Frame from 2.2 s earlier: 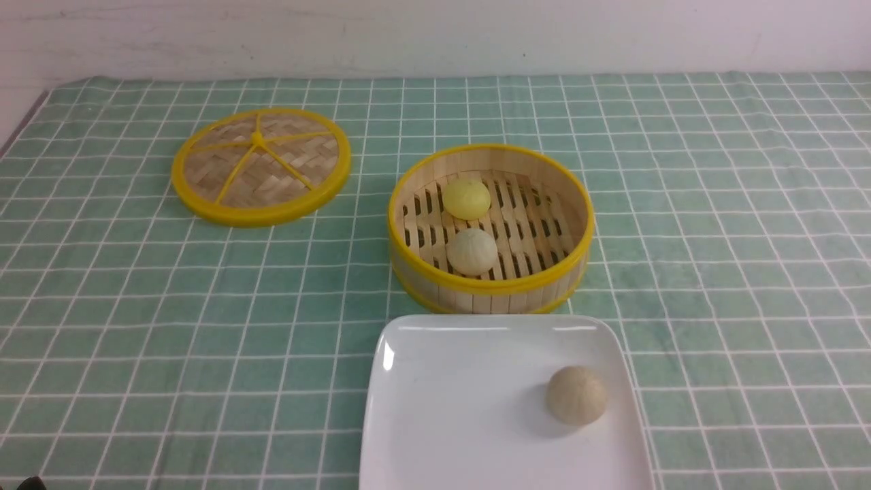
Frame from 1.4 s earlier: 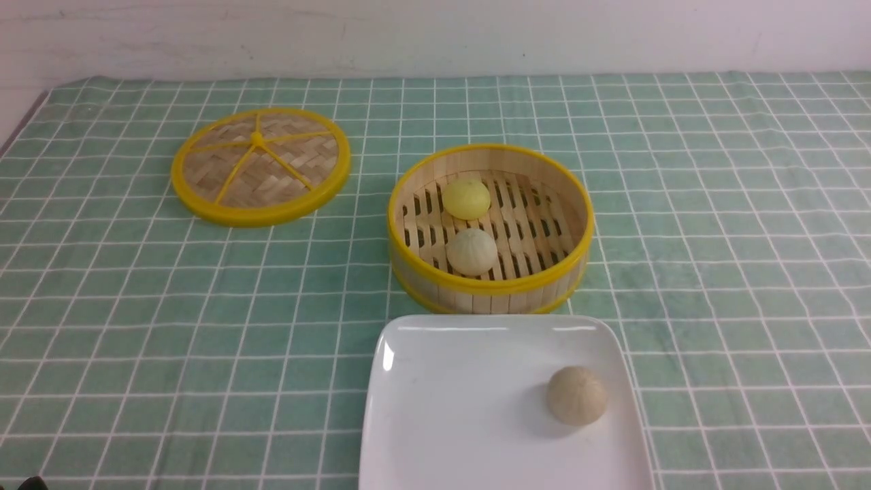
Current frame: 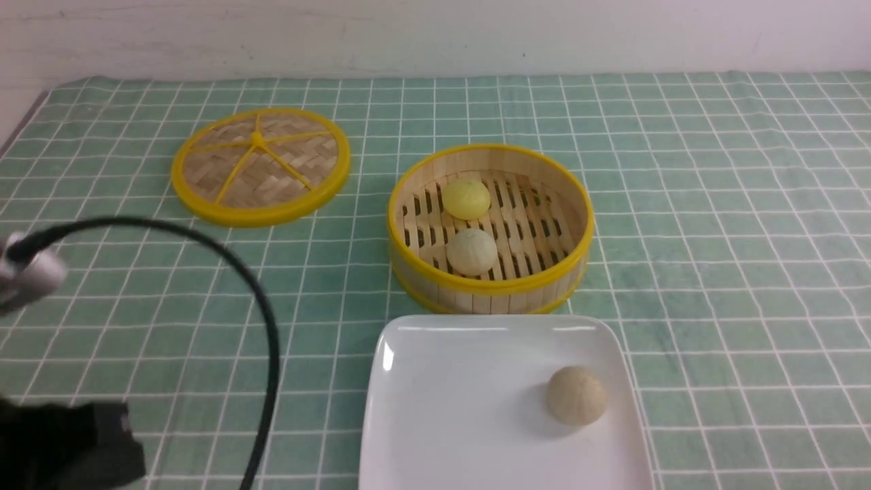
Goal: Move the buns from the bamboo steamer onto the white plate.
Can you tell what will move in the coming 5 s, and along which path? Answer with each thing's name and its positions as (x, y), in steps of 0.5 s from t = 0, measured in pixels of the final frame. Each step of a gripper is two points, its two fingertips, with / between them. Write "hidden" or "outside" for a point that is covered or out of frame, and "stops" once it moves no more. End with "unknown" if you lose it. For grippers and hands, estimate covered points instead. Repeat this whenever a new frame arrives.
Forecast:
white bun: (472, 252) (472, 252) (472, 252) (472, 252) (450, 207) (462, 244) (520, 387) (513, 392) stops
yellow bun: (467, 197) (467, 197) (467, 197) hidden hidden (467, 197) hidden hidden (467, 198) (467, 200) (459, 241)
robot's left gripper: (127, 470)/(127, 470) (294, 264)/(297, 263) (437, 210)/(457, 210) (449, 217)/(487, 218) (459, 232)/(463, 232) (438, 202)/(441, 202) (516, 366)/(543, 373) (472, 258)/(506, 271) (439, 192)/(441, 192) (443, 189)/(476, 190) (462, 200)/(464, 200)

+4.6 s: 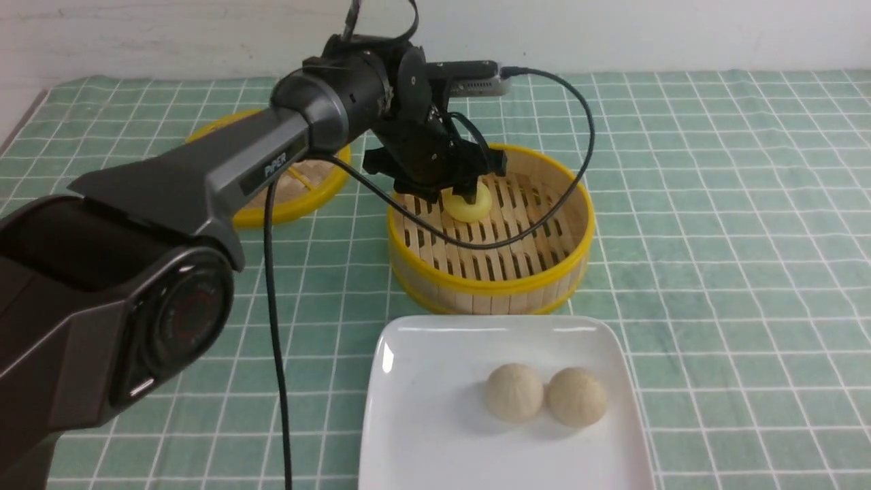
yellow bun: (467, 200) (458, 251) (448, 302) (443, 346) (451, 359) (437, 367) stops
robot's left gripper: (442, 196)/(475, 197) (462, 194)/(464, 194) (433, 166)/(436, 167) (444, 340)/(447, 340) (445, 344)/(465, 344) (377, 200)/(403, 204) (203, 122)/(203, 122) (298, 308)/(299, 308) (297, 357)/(299, 357) (283, 350)/(286, 350) (72, 418)/(78, 418)

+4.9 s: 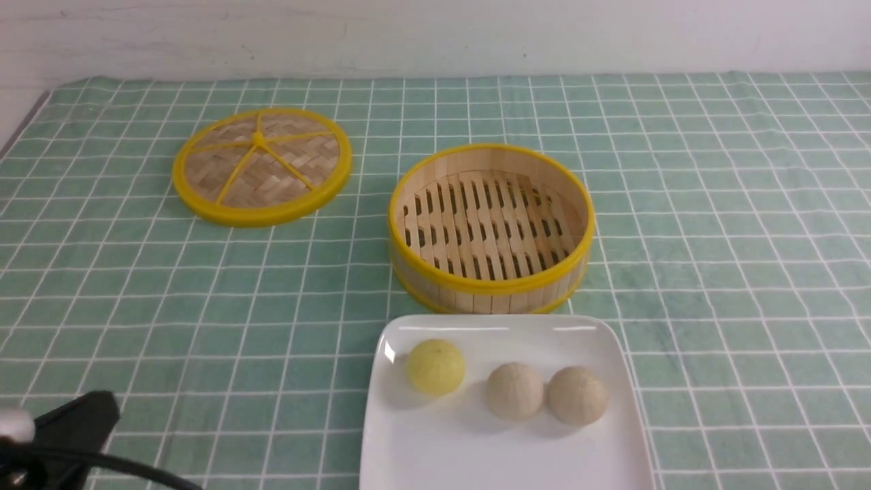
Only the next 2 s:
robot's left gripper: (115, 401)/(120, 402) (22, 478)/(31, 476) outside stops

